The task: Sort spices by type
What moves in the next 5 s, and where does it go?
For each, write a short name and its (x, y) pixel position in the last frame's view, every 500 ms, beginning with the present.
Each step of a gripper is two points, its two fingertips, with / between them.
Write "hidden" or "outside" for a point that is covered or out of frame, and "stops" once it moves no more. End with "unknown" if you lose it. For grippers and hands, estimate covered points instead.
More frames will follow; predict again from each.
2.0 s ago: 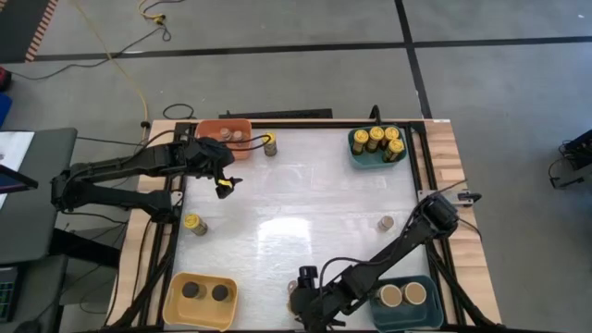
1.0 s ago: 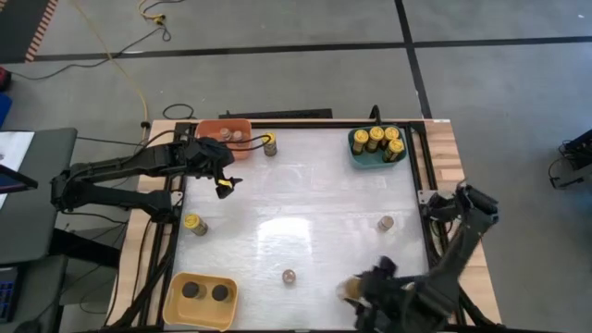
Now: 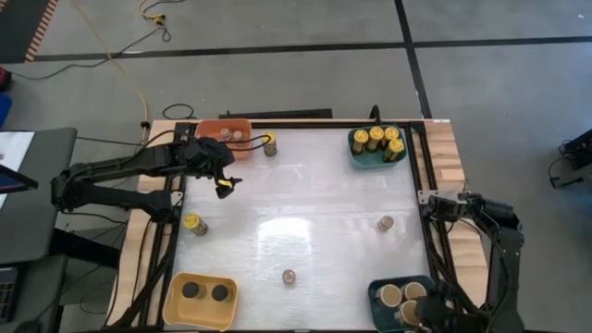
robot's left gripper: (235, 158)/(242, 179) (234, 158)/(243, 179) (236, 157)/(245, 177) (236, 157)/(245, 177) (236, 157)/(245, 177) (235, 158)/(246, 176) (236, 157)/(245, 176) (236, 167)/(248, 183) (249, 203)/(265, 218) (273, 244)/(291, 262) (279, 268)/(298, 284)
robot's right gripper: (405, 322)/(412, 299) (405, 326)/(411, 304) (401, 325)/(409, 300) (405, 321)/(413, 296) (412, 297)/(419, 274) (393, 271)/(403, 251) (362, 240)/(378, 228) (357, 227)/(373, 216) (359, 231)/(375, 217) (363, 238)/(378, 224) (365, 242)/(379, 227)

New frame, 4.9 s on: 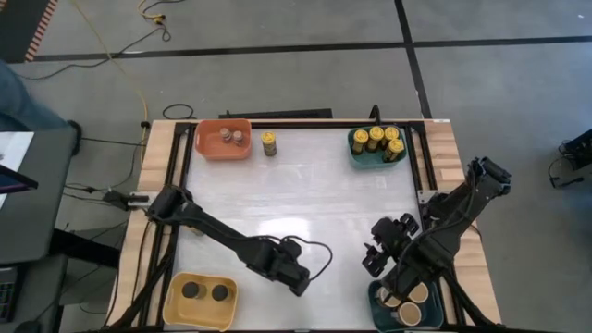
robot's left gripper: (281, 265)/(299, 281) (279, 271)/(295, 285) (284, 271)/(292, 278) (255, 203)/(262, 212) (216, 147)/(224, 151) (214, 142)/(222, 145) (214, 142)/(223, 146) (213, 142)/(225, 146) (209, 129)/(222, 133) (228, 124)/(239, 132) (249, 141)/(258, 152)
robot's right gripper: (365, 242)/(379, 227) (365, 242)/(379, 227) (365, 241)/(379, 226) (362, 239)/(376, 224) (349, 217)/(366, 207) (344, 198)/(362, 192) (343, 197)/(362, 191) (344, 199)/(362, 193) (365, 204)/(384, 199) (374, 216)/(388, 206) (385, 226)/(393, 210)

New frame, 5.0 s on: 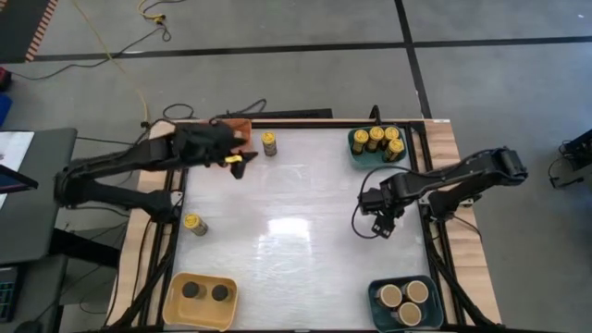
robot's left gripper: (249, 141)/(258, 152) (265, 160)/(274, 170) (284, 180)/(294, 190) (292, 188)/(301, 198) (289, 187)/(298, 197) (275, 177)/(284, 188) (238, 162)/(247, 173) (224, 170)/(232, 181) (230, 171)/(238, 182) (240, 176)/(249, 193) (267, 175)/(272, 196)
robot's right gripper: (385, 226)/(393, 210) (391, 234)/(397, 218) (393, 238)/(399, 221) (392, 234)/(398, 218) (385, 230)/(392, 217) (381, 229)/(386, 220) (329, 199)/(334, 192) (288, 190)/(291, 185) (296, 186)/(300, 181) (320, 199)/(324, 194) (333, 198)/(337, 193)

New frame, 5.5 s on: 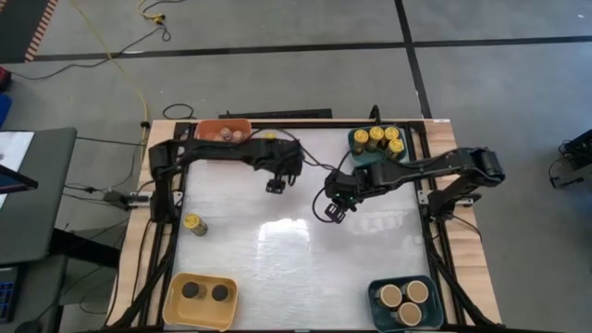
small clear spice shaker: hidden hidden hidden hidden (300, 183) (312, 189) (314, 193) (311, 196) (312, 196) (312, 196) hidden
robot's left gripper: (289, 159)/(284, 180) (287, 162)/(284, 178) (281, 171)/(280, 180) (284, 176)/(286, 185) (299, 180)/(302, 189) (314, 185)/(316, 194) (314, 191)/(315, 200) (312, 191)/(315, 201) (311, 191)/(314, 205) (305, 195)/(308, 209) (300, 184)/(307, 196)

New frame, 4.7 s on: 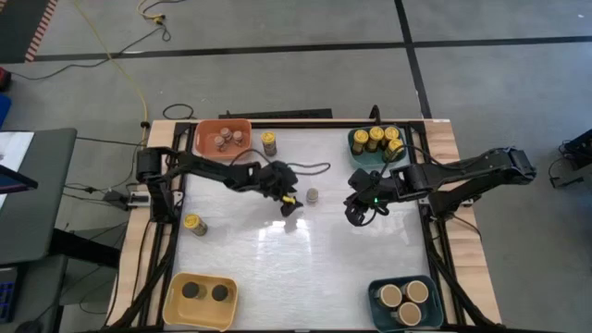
robot's left gripper: (298, 192)/(303, 205) (308, 178)/(315, 190) (311, 187)/(319, 200) (309, 187)/(317, 199) (309, 187)/(316, 198) (308, 189)/(313, 196) (291, 181)/(295, 189) (248, 158)/(254, 164) (228, 136)/(235, 140) (231, 142)/(239, 145) (232, 143)/(240, 145)
robot's right gripper: (344, 204)/(347, 200) (344, 204)/(347, 200) (344, 204)/(347, 200) (344, 204)/(347, 200) (344, 204)/(347, 200) (344, 204)/(347, 200) (344, 204)/(347, 200) (344, 204)/(347, 199) (340, 197)/(344, 193) (338, 196)/(342, 192) (338, 192)/(342, 188)

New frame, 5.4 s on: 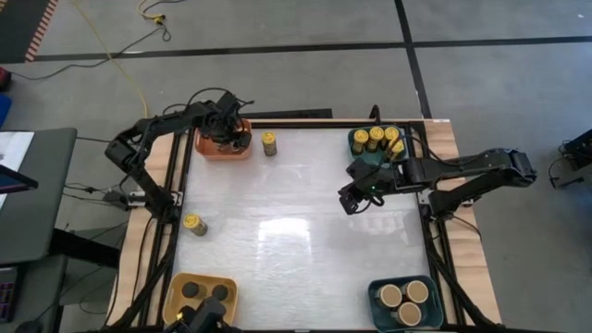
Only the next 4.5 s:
robot's left gripper: (231, 142)/(242, 145) (227, 136)/(239, 139) (222, 129)/(233, 137) (213, 144)/(224, 151) stops
robot's right gripper: (338, 193)/(342, 190) (321, 177)/(324, 174) (284, 149)/(287, 148) (268, 137)/(272, 134) (266, 123)/(270, 120) (264, 125)/(274, 116) (259, 121)/(276, 112) (270, 137)/(286, 127) (257, 141)/(272, 129) (263, 144)/(278, 132)

